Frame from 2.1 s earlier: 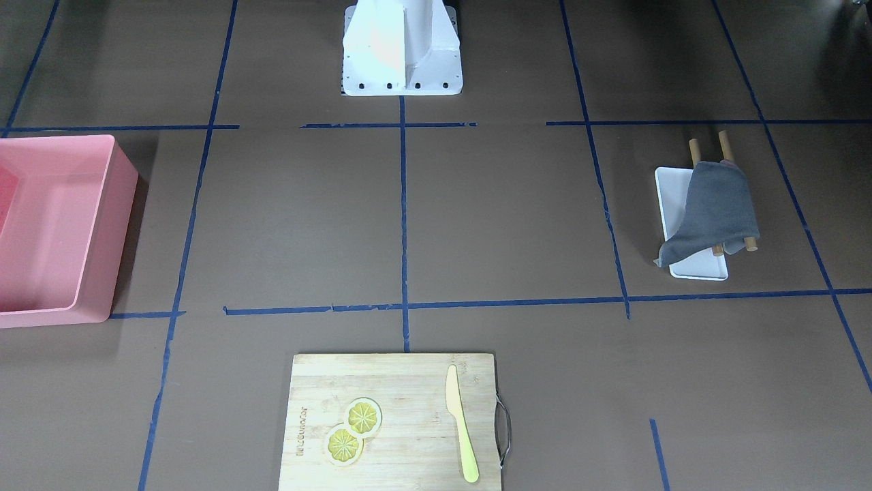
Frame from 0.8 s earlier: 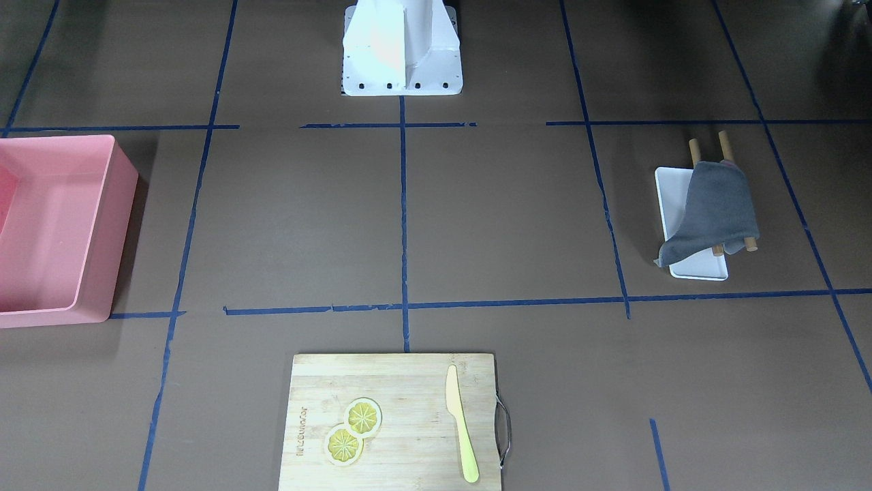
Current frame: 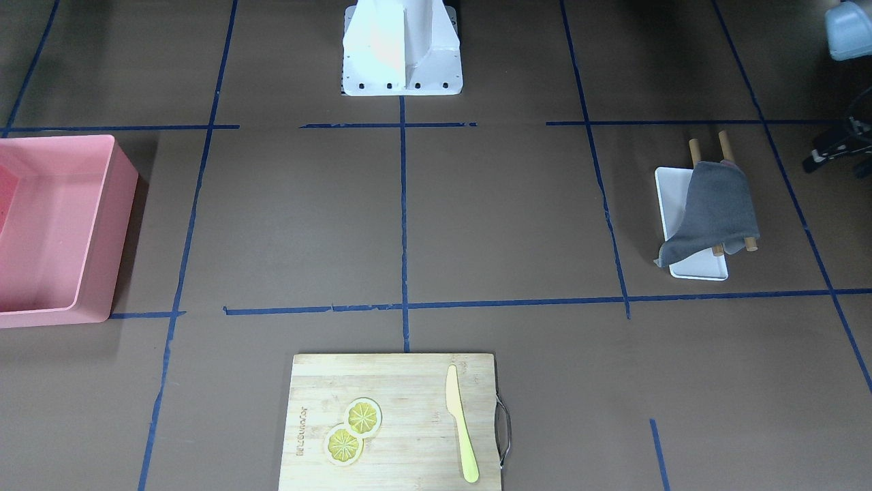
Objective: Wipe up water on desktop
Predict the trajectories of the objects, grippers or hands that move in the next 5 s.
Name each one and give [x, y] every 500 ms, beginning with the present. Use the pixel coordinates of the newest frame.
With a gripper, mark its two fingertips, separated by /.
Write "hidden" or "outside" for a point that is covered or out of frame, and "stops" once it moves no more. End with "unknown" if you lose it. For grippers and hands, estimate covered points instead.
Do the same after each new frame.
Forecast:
gray cloth: [713, 213] [713, 213] [713, 213] [712, 213] [710, 212] [710, 211] [700, 210] [666, 209] [579, 205] [490, 201] [400, 197]
robot's left gripper: [854, 173]/[808, 168] [786, 189]/[741, 184] [753, 198]/[722, 197] [751, 204]/[726, 204] [744, 207]/[731, 207] [739, 204]/[737, 204] [733, 194]/[731, 194] [654, 192]/[652, 192] [521, 187]/[519, 187] [430, 181]/[429, 182] [393, 181]/[391, 182]
robot's right gripper: outside outside outside outside outside outside outside [48, 211]/outside [182, 204]/[131, 228] [295, 164]/[248, 191] [343, 139]/[299, 168]

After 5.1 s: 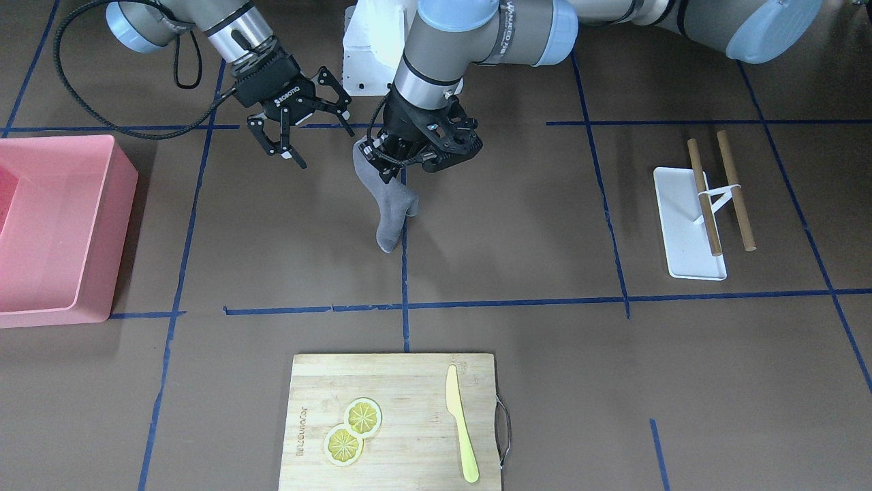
gray cloth: [388, 196] [377, 192] [367, 186] [358, 181] [357, 179] [357, 179] [313, 177] [266, 176] [236, 178] [230, 185] [224, 192]
robot's left gripper: [389, 180]/[387, 181] [372, 173]/[370, 173] [360, 161]/[359, 162] [353, 154]/[351, 155] [352, 153]/[350, 154] [365, 146]/[341, 153] [430, 157]/[394, 165] [513, 184]/[477, 192] [564, 204]/[527, 211] [597, 203]/[561, 213] [662, 205]/[619, 214]
robot's right gripper: [348, 136]/[304, 166] [373, 129]/[329, 159] [378, 132]/[334, 160] [378, 136]/[341, 159] [359, 153]/[354, 156] [349, 155]/[347, 156] [306, 152]/[303, 153] [220, 155]/[217, 155] [277, 163]/[274, 164] [364, 172]/[362, 172] [276, 180]/[273, 180]

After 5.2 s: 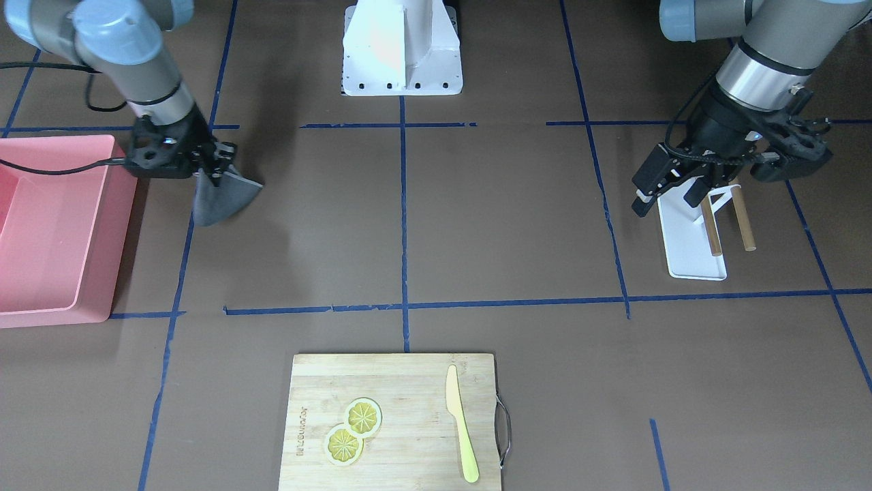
gray cloth: [222, 195] [263, 199] [328, 186] [299, 195] [191, 194] [54, 181] [42, 194] [38, 210] [35, 225] [39, 232] [45, 236]
robot's left gripper: [684, 205]/[637, 213] [713, 202]/[665, 211] [749, 191]/[700, 198] [759, 180]/[710, 186] [764, 175]/[714, 181] [765, 175]/[715, 180] [765, 173]/[715, 178] [766, 171]/[716, 176] [765, 171]/[716, 176] [766, 170]/[716, 175] [809, 156]/[754, 155]
robot's right gripper: [221, 183]/[218, 183] [250, 188]/[247, 188] [350, 169]/[347, 169] [307, 186]/[305, 186] [195, 186]/[192, 186] [45, 167]/[42, 167] outside outside [1, 205]/outside [22, 202]/outside outside

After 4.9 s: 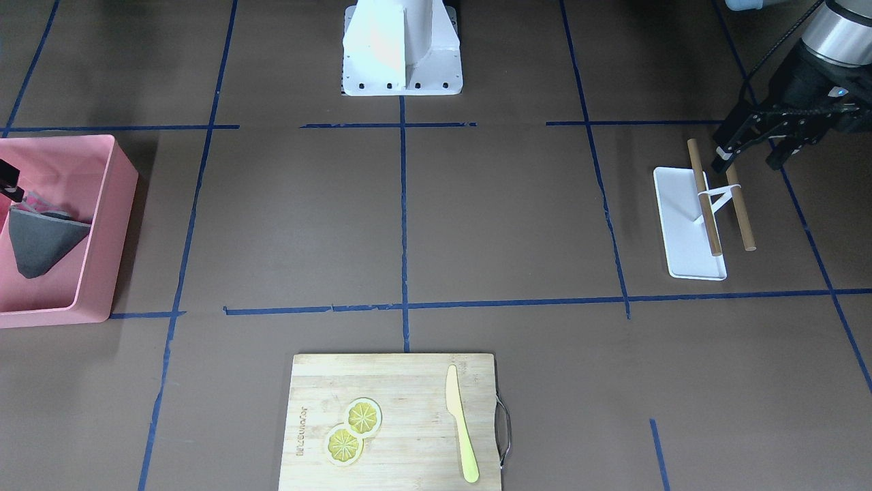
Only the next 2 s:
robot's left gripper: [794, 159]/[740, 159] outside/[852, 145] outside outside outside

